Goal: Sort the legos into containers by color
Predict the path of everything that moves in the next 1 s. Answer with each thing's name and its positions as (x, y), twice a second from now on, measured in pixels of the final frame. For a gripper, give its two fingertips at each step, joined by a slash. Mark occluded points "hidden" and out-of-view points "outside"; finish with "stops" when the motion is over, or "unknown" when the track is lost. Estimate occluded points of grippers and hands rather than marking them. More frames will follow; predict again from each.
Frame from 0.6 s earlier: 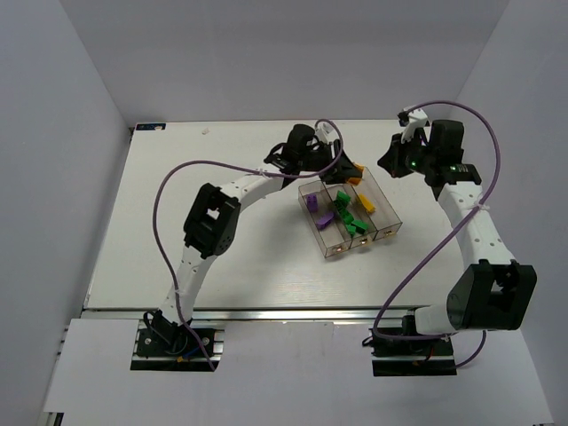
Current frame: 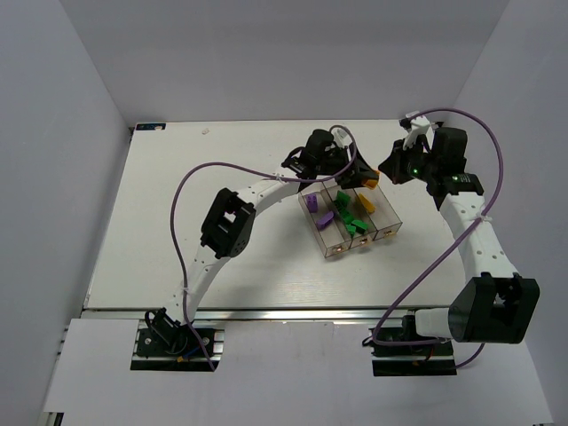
orange lego piece: (370, 180) (367, 183) (359, 185)
robot's left gripper: (369, 184)/(378, 177) (365, 188)/(377, 181) (325, 161)/(328, 160)
robot's right gripper: (381, 166)/(381, 166) (379, 167)/(381, 166) (369, 173)/(391, 163)

